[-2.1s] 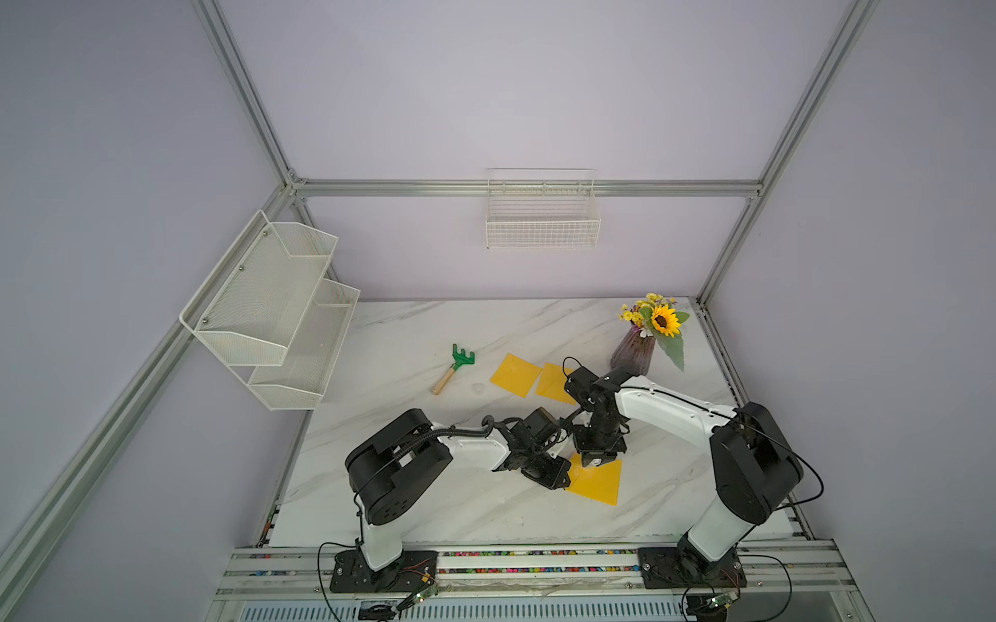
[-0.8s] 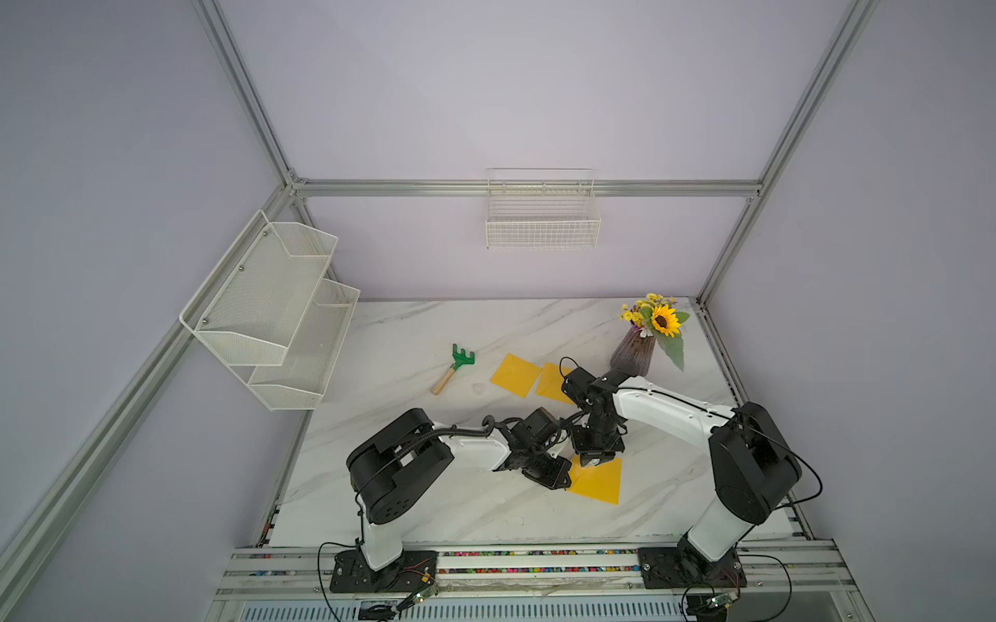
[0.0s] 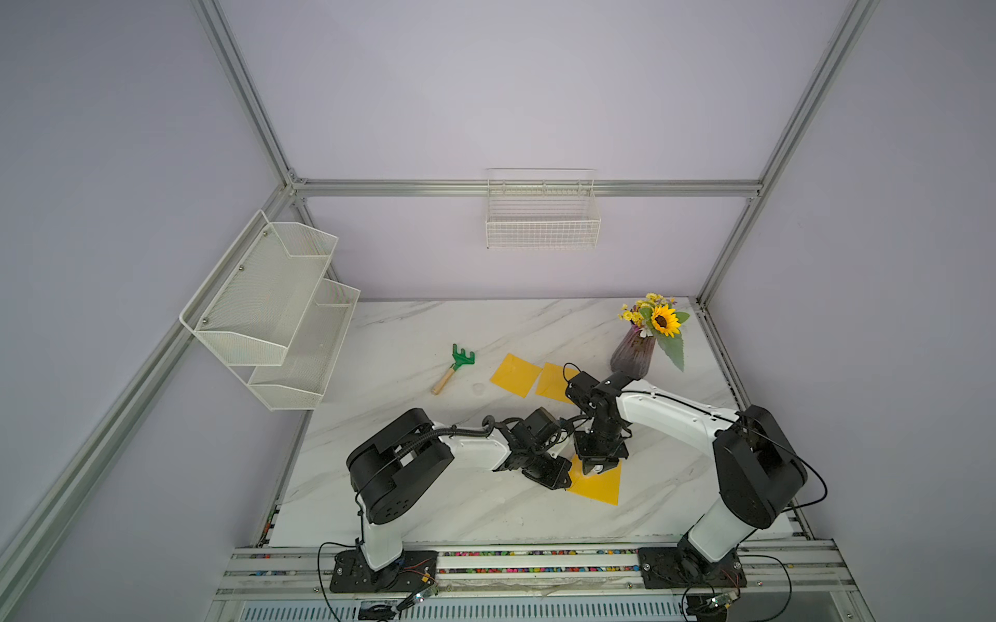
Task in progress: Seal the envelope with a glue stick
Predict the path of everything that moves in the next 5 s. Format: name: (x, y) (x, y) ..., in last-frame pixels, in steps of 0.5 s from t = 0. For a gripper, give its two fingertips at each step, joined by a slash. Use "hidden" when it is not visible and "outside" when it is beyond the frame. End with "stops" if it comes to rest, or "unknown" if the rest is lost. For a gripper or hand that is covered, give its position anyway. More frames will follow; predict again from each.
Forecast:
yellow envelope: (595, 477) (595, 477) (595, 477) (595, 477) (595, 477) (595, 478) (590, 481) (568, 476) (567, 476) (565, 476) (557, 475)
white glue stick: (596, 468) (596, 470) (592, 472) (591, 472) (589, 469) (590, 466) (595, 458) (591, 432) stops
robot's left gripper: (569, 485)/(570, 485) (569, 485)/(570, 485) (569, 485)/(570, 485) (569, 485)/(570, 485) (569, 485)/(570, 485) (569, 485)/(570, 485) (562, 480)/(563, 480) (530, 478)/(540, 483) (537, 449)/(546, 453) (541, 461)/(544, 462) (533, 458)/(534, 458)
robot's right gripper: (585, 473)/(595, 473) (587, 474)/(597, 474) (587, 476)/(597, 475) (589, 473)/(599, 472) (582, 467)/(593, 467) (580, 473)/(590, 473) (585, 460)/(596, 460) (584, 434)/(594, 436) (592, 433)/(601, 436) stops

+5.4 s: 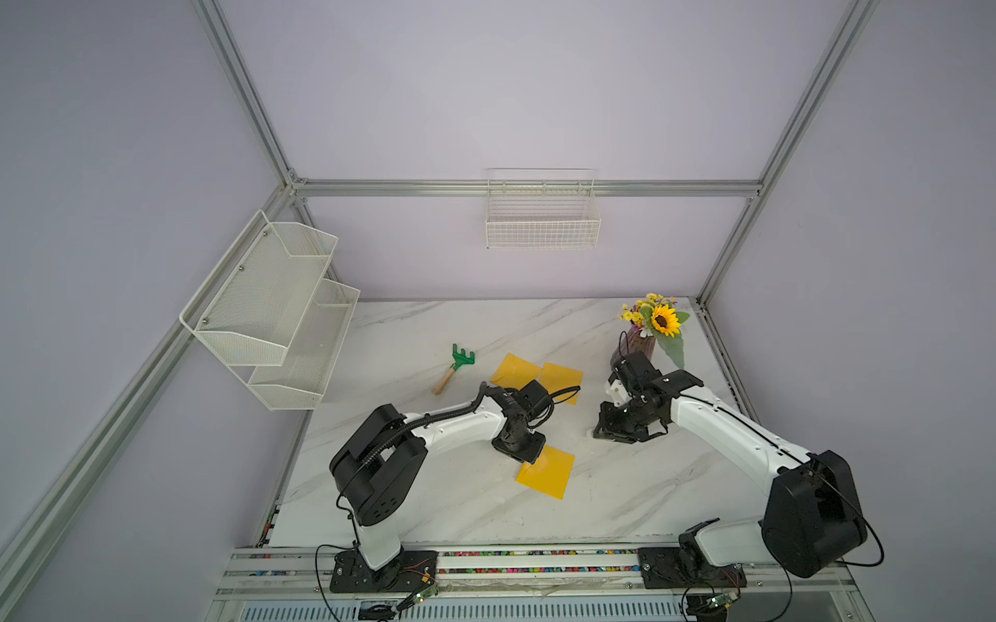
robot's left gripper: (527, 456)/(528, 456) (539, 461)/(543, 463) (543, 465)/(555, 471) (540, 466)/(544, 467) (540, 467)/(542, 468) (540, 468)/(543, 470) (537, 472)/(542, 474) (534, 464)/(545, 471) (534, 454)/(542, 459) (530, 461)/(536, 464) (530, 465)/(535, 467)

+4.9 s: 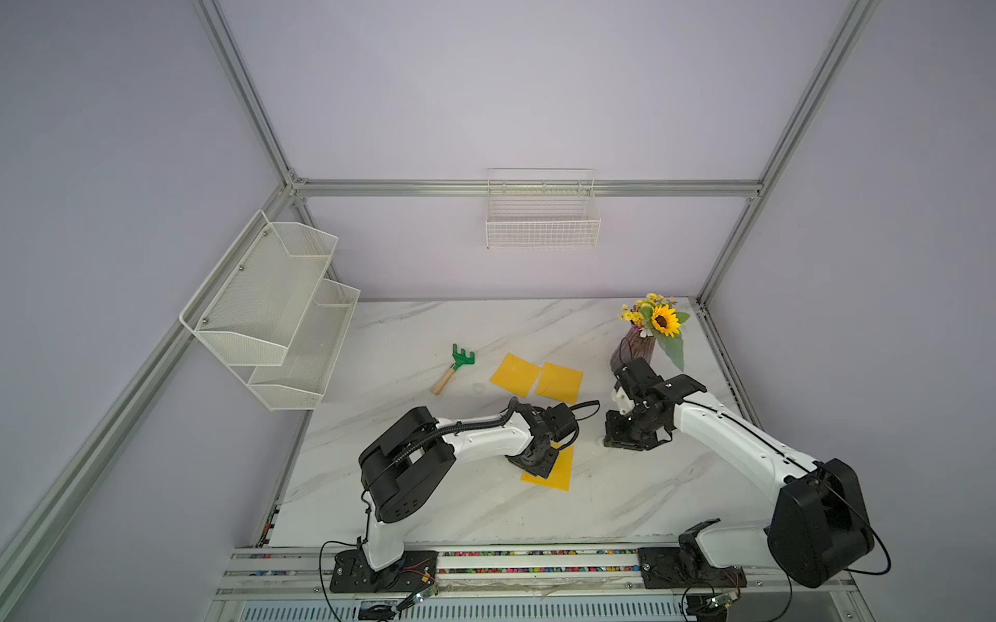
white glue stick: (607, 442) (607, 442) (607, 442) (607, 442) (607, 442) (607, 442) (607, 442) (607, 442) (607, 442) (607, 442) (604, 409)
robot's left gripper: (530, 464)/(534, 466) (530, 465)/(535, 468) (530, 462)/(535, 465) (533, 457)/(538, 460) (534, 459)/(540, 462) (534, 456)/(540, 460) (537, 445)/(544, 449) (538, 448)/(544, 452) (538, 440)/(544, 443) (539, 439)/(544, 442) (538, 399)/(554, 405)
robot's right gripper: (606, 444)/(616, 446) (606, 444)/(616, 446) (606, 445)/(616, 446) (606, 445)/(616, 446) (606, 445)/(616, 446) (606, 445)/(616, 446) (606, 445)/(616, 446) (606, 445)/(616, 446) (606, 445)/(616, 446) (606, 445)/(616, 446) (604, 412)/(613, 413)

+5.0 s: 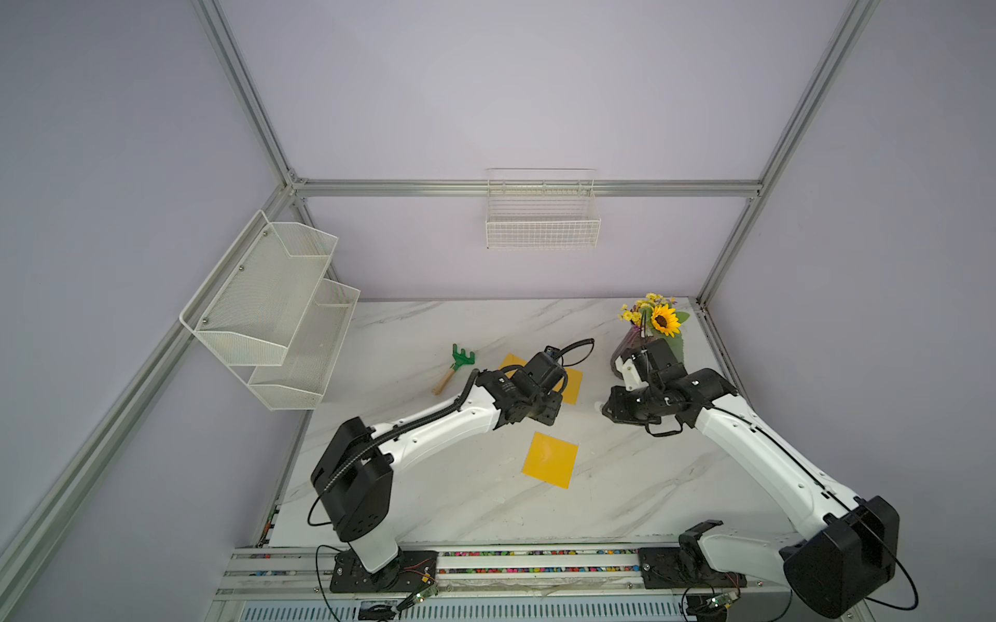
white glue stick: (604, 409) (607, 325) (610, 298) (610, 295) (609, 296) (614, 300) (611, 297) stops
robot's left gripper: (538, 399)/(554, 405) (551, 342)/(574, 348) (574, 303)/(590, 315) (603, 290)/(611, 300) (610, 285)/(613, 290) (614, 289)/(617, 295) (613, 287)/(615, 293) (609, 284)/(611, 289) stops
robot's right gripper: (604, 412)/(613, 413) (603, 333)/(612, 331) (607, 306)/(614, 297) (602, 307)/(608, 296) (602, 307)/(608, 296) (615, 316)/(620, 302) (623, 316)/(616, 312) (626, 318)/(618, 315) (626, 318)/(624, 312) (618, 322)/(629, 309) (653, 314)/(660, 295)

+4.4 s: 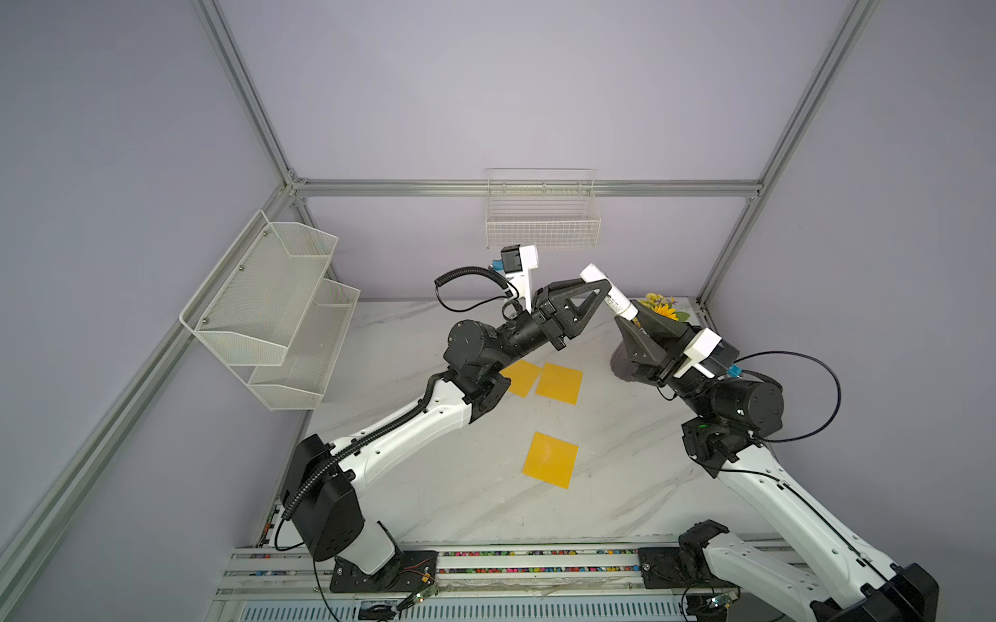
robot's right gripper: (618, 319)/(628, 306) (647, 322)/(664, 298) (637, 311)/(625, 310) (628, 316)/(617, 316) (624, 315)/(618, 313) (619, 329)/(628, 316) (644, 320)/(658, 298) (626, 309)/(615, 312) (621, 308)/(611, 311) (620, 309)/(620, 303) (612, 327)/(629, 306)

